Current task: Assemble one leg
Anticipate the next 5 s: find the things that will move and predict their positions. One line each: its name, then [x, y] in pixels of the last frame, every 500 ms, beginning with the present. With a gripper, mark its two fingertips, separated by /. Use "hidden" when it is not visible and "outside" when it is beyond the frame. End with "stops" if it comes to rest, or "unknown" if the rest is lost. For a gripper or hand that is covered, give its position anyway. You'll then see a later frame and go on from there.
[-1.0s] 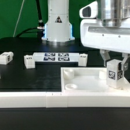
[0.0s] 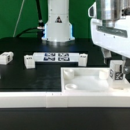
gripper: [110, 64]/[123, 71] [105, 66]/outside [104, 68]/outside [109, 69]/[124, 67] [110, 68]/[122, 68] [111, 67]/[121, 69] [115, 67]/[120, 70] [114, 66]/[122, 71] [108, 66]/outside [103, 69]/[129, 69] [103, 71]/[128, 69]

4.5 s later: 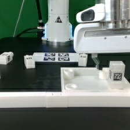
gripper: [103, 69]/[129, 69] [103, 71]/[128, 69] [110, 70]/[121, 70] [110, 70]/[122, 71] [111, 69]/[120, 71] [114, 69]/[118, 72] [113, 68]/[121, 72] [108, 67]/outside [106, 68]/outside [110, 69]/[127, 69] [111, 69]/[123, 69]

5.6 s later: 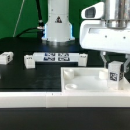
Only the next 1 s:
gripper: [111, 68]/[122, 70] [112, 67]/[119, 70] [117, 67]/[117, 70]

